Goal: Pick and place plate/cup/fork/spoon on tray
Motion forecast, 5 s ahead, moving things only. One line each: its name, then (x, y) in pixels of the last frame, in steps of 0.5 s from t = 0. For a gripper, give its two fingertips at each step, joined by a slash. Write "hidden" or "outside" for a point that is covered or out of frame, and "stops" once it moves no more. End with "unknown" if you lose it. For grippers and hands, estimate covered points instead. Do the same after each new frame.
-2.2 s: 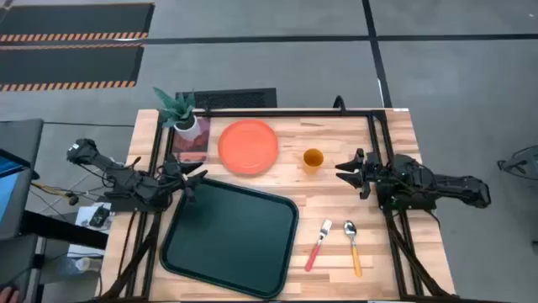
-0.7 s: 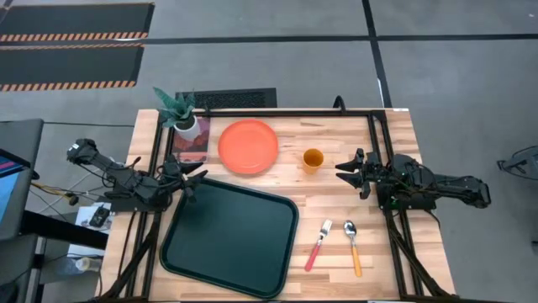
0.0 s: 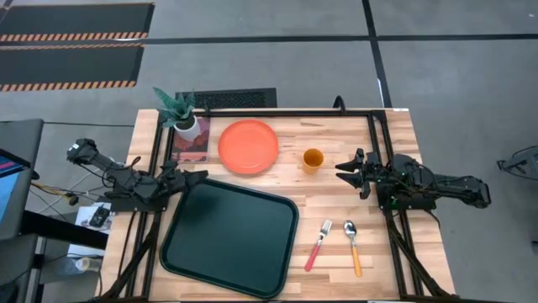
orange plate: (248, 146) (248, 146) (248, 146) (248, 146) (248, 146) (248, 146) (248, 146) (247, 147) (248, 152) (260, 161) (233, 201)
robot's left gripper: (208, 174)/(208, 172) (208, 173)/(208, 172) (198, 158)/(194, 158) (215, 161)/(215, 164) (222, 147)/(229, 152) (214, 136)/(227, 140) (213, 145)/(226, 149) (218, 150)/(230, 151) (221, 155)/(222, 155) (236, 144)/(236, 144) (198, 195)/(198, 195)
robot's right gripper: (336, 174)/(335, 167) (337, 169)/(335, 166) (337, 160)/(337, 159) (343, 154)/(341, 153) (349, 139)/(349, 133) (322, 148)/(329, 142) (320, 154)/(327, 148) stops

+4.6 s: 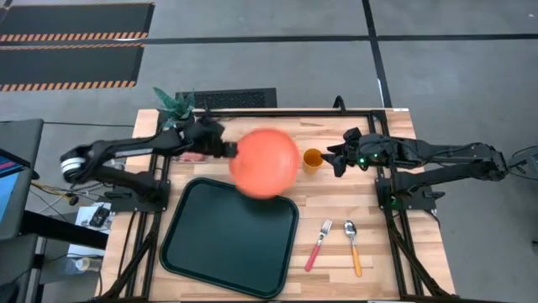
orange plate: (264, 162) (221, 215) (202, 240) (199, 243) (200, 242) stops
robot's left gripper: (237, 155)/(237, 155) (189, 202)/(189, 202) (183, 214)/(183, 214) (184, 214)/(184, 214) (185, 212)/(187, 214) (183, 210)/(189, 218) (205, 195)/(211, 201) (257, 145)/(264, 148) (295, 141)/(303, 146) (300, 149)/(308, 154) (302, 153)/(302, 153)
robot's right gripper: (321, 156)/(328, 149) (322, 157)/(329, 150) (322, 156)/(329, 150) (322, 157)/(329, 150) (322, 156)/(329, 150) (322, 157)/(329, 150) (324, 159)/(331, 152) (336, 162)/(345, 157) (337, 159)/(347, 155) stops

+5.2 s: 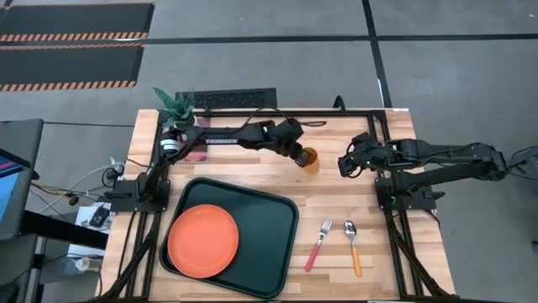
yellow-orange cup: (308, 160) (256, 168) (203, 183) (200, 186) stops
robot's left gripper: (302, 151)/(302, 151) (249, 156)/(249, 156) (196, 174)/(196, 174) (191, 179)/(191, 179) (192, 177)/(192, 177) (188, 175)/(196, 179) (194, 170)/(202, 174) (243, 169)/(247, 173) (299, 189)/(304, 195) (327, 206)/(331, 214) (330, 211)/(332, 221)
robot's right gripper: (339, 159)/(348, 154) (339, 156)/(349, 152) (339, 155)/(349, 150) (339, 153)/(350, 149) (339, 154)/(350, 149) (339, 154)/(350, 149) (339, 154)/(350, 150) (339, 162)/(349, 157) (341, 163)/(351, 159) (341, 167)/(350, 163) (341, 169)/(351, 164)

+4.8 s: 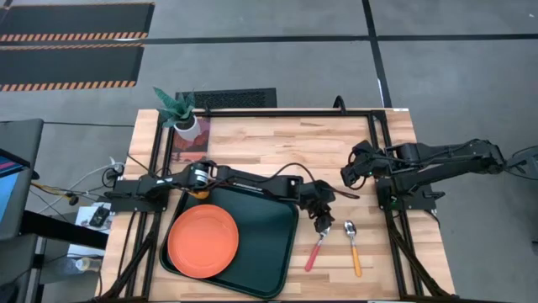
fork with pink handle: (318, 246) (318, 246) (317, 248) (317, 250) (317, 250) (317, 249) (314, 245) (307, 234) (300, 222) (278, 225) (262, 241)
robot's left gripper: (331, 210)/(334, 219) (330, 215)/(331, 225) (329, 220)/(330, 227) (329, 224)/(329, 224) (329, 221)/(329, 225) (332, 223)/(331, 235) (330, 226)/(330, 232) (331, 224)/(331, 224) (335, 203)/(335, 203) (294, 201)/(294, 201) (267, 213)/(267, 213)
robot's right gripper: (341, 169)/(351, 164) (341, 169)/(351, 164) (342, 169)/(351, 164) (342, 169)/(351, 164) (344, 172)/(354, 166) (344, 173)/(353, 167) (344, 172)/(353, 166) (344, 172)/(353, 166) (356, 164)/(366, 160) (357, 157)/(367, 153) (357, 155)/(367, 152)

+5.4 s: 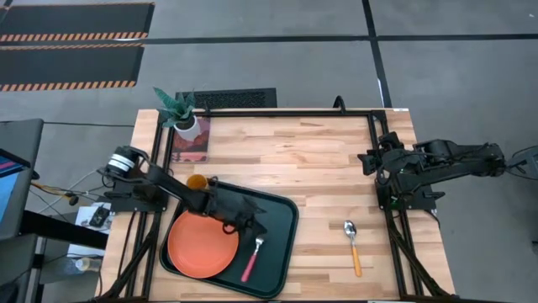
spoon with yellow handle: (353, 247) (353, 247) (353, 247) (353, 247) (353, 247) (353, 247) (353, 247) (352, 248) (348, 249) (335, 229) (314, 211)
robot's left gripper: (267, 231)/(267, 231) (267, 228)/(267, 228) (265, 228)/(265, 228) (261, 225)/(263, 228) (265, 214)/(267, 219) (286, 187)/(289, 192) (291, 169)/(295, 175) (289, 166)/(292, 171) (287, 166)/(290, 172) (286, 172)/(287, 177) (294, 168)/(290, 176)
robot's right gripper: (357, 155)/(367, 152) (357, 155)/(367, 152) (358, 156)/(367, 152) (358, 155)/(367, 152) (358, 155)/(367, 152) (357, 184)/(366, 180) (355, 227)/(366, 223) (348, 245)/(360, 241) (349, 244)/(350, 243) (333, 228)/(333, 228) (305, 201)/(305, 201)

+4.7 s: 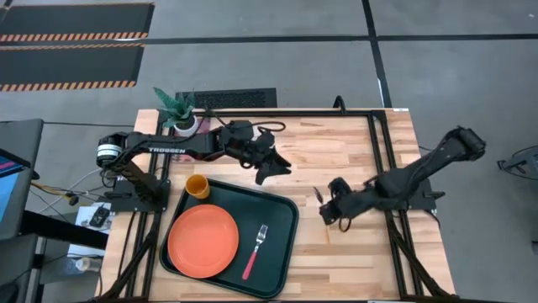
spoon with yellow handle: (324, 215) (308, 209) (302, 207) (300, 206) (301, 207) (300, 205) (279, 217) (272, 232) (271, 246) (269, 260) (269, 258)
robot's left gripper: (290, 166)/(290, 172) (293, 167)/(289, 176) (294, 173)/(289, 182) (293, 175)/(288, 184) (292, 178)/(291, 181) (292, 179)/(292, 179) (277, 184)/(277, 184) (271, 219)/(271, 219) (280, 233)/(280, 233) stops
robot's right gripper: (321, 214)/(321, 214) (304, 205)/(304, 205) (299, 204)/(299, 204) (298, 203)/(298, 202) (298, 203)/(298, 202) (298, 201)/(299, 199) (310, 198)/(315, 194) (317, 202)/(323, 195) (327, 210)/(333, 202) (331, 213)/(336, 204) (332, 210)/(339, 201)

